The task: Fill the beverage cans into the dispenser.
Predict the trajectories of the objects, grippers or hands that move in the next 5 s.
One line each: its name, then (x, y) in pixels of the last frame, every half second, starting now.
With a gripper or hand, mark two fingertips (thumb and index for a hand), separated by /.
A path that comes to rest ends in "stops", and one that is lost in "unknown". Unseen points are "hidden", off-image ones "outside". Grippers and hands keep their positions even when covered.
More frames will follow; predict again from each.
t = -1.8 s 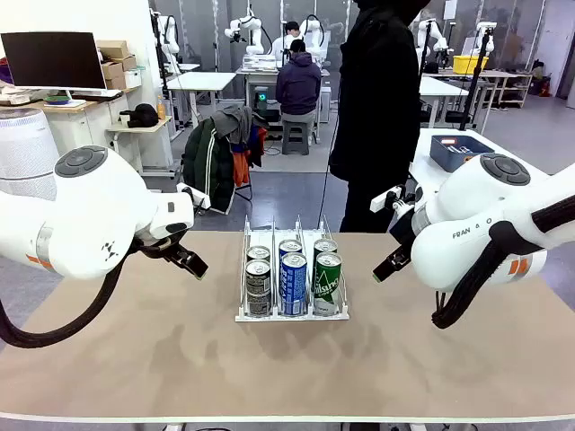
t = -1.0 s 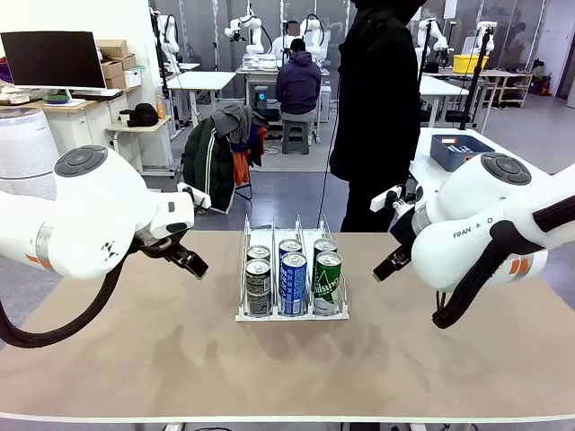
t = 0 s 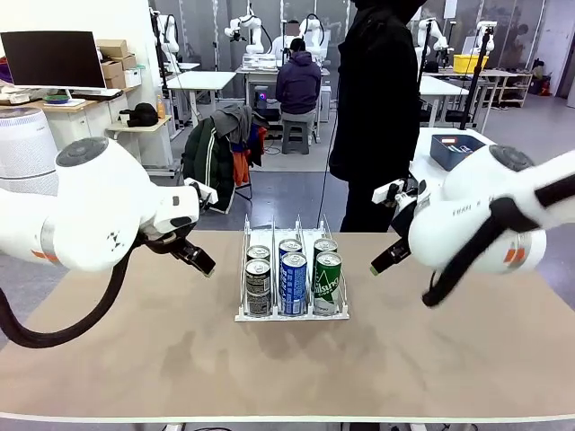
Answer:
robot's left gripper: (210, 275)/(182, 257) (190, 240)/(171, 223) (168, 228)/(159, 207) (169, 229)/(159, 207) (139, 178)/(131, 157) (99, 111)/(86, 90) (94, 106)/(79, 82) (91, 102)/(75, 78) stops
robot's right gripper: (398, 259)/(371, 276) (415, 226)/(392, 235) (426, 204)/(409, 217) (427, 203)/(410, 217) (442, 141)/(422, 150) (489, 76)/(468, 82) (503, 55)/(479, 60) (505, 54)/(481, 59) (535, 32)/(519, 36) (545, 14)/(538, 16) (544, 13)/(537, 16)

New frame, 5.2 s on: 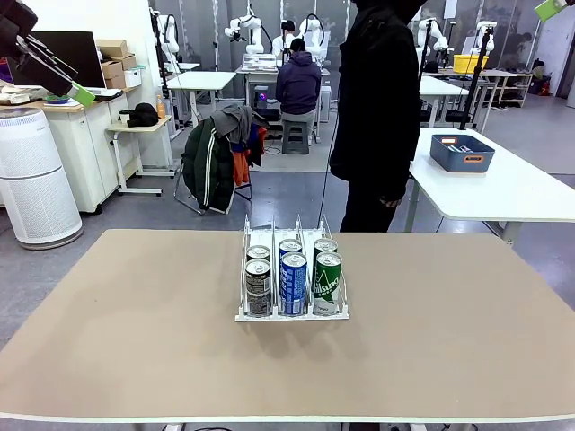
robot's right gripper: (544, 13)/(537, 16) (541, 15)/(538, 17) (546, 7)/(541, 8) (543, 9)/(539, 10) (543, 9)/(539, 10) (544, 8)/(540, 9) outside outside outside outside outside

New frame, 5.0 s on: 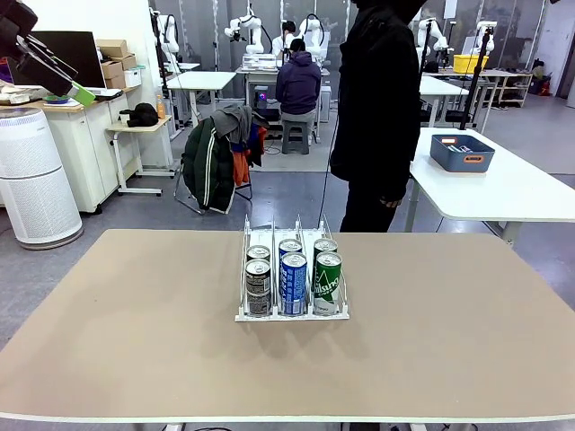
robot's left gripper: (91, 102)/(76, 78) (91, 102)/(76, 78) (91, 102)/(76, 78) (79, 80)/(62, 60) (60, 9)/outside outside outside outside outside outside outside

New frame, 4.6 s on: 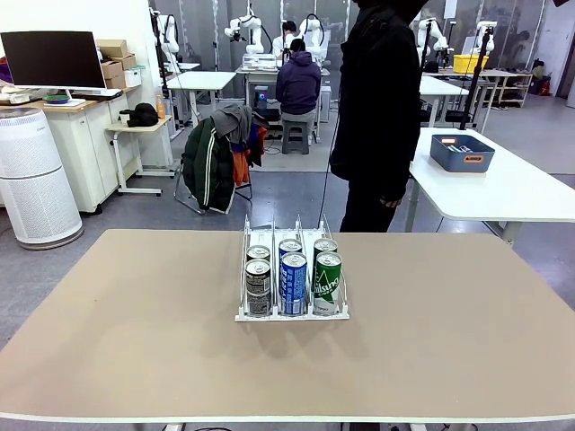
blue plastic basket: (462, 153) (462, 153) (462, 153) (462, 153) (462, 153) (462, 153) (462, 153) (462, 153) (462, 153) (462, 153) (463, 139)
hand on the left: (399, 202)/(394, 206) (399, 202)/(394, 206) (399, 202)/(394, 206) (399, 202)/(394, 206) (399, 202)/(394, 206) (399, 202)/(394, 206) (399, 202)/(394, 206) (399, 201)/(395, 204) (413, 188)/(409, 193) (471, 146)/(470, 160) (475, 137)/(477, 147)

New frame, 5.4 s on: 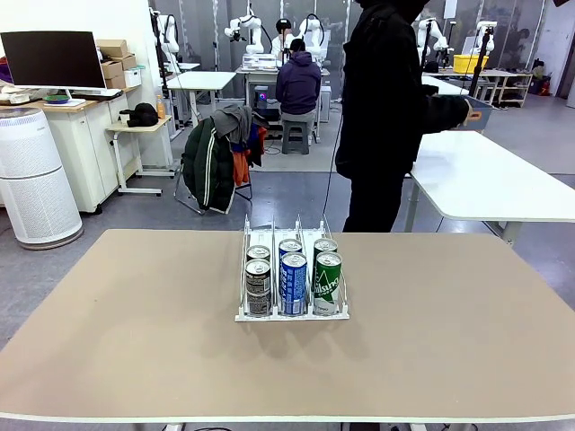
blue plastic basket: (459, 113) (444, 108) (422, 118) (350, 130) (312, 138) (295, 143) (279, 148) (280, 151) (278, 150) (275, 146) (277, 145)
blue Pocari Sweat can: hidden hidden hidden hidden hidden hidden hidden hidden (276, 145) (259, 135) (225, 118)
hand on the left: (468, 102)/(469, 118) (443, 93)/(448, 110) (393, 104)/(401, 119) (305, 112)/(310, 129) (261, 117)/(262, 135) (245, 120)/(243, 140) (229, 123)/(224, 144) (231, 130)/(225, 146) (247, 134)/(241, 144) (260, 129)/(253, 137) (236, 116)/(229, 132)
hand on the right: outside outside (424, 102)/(435, 105) (373, 113)/(388, 116) (345, 121)/(361, 127) (333, 128)/(346, 138) (320, 134)/(332, 149) (320, 135)/(335, 154) (319, 132)/(336, 154) (316, 127)/(334, 148) (318, 127)/(336, 149)

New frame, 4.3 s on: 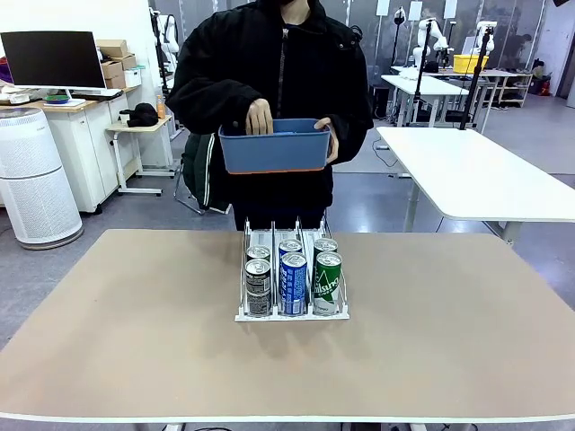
blue plastic basket: (274, 146) (276, 145) (278, 144) (280, 143) (280, 140) (281, 137) (280, 138) (279, 140) stops
blue Pocari Sweat can: (272, 142) (239, 125) (205, 108) (177, 96) (168, 104) (159, 112) (157, 114) (158, 116) stops
hand on the left: (270, 134)/(263, 138) (246, 121)/(239, 134) (222, 108)/(214, 130) (202, 100)/(193, 128) (194, 108)/(185, 137) (187, 116)/(178, 146) (187, 119)/(176, 149) (187, 120)/(177, 151) stops
robot's left gripper: outside outside outside outside outside outside outside outside (129, 46)/(96, 36) (147, 78)/(116, 67) (151, 97)/(124, 86)

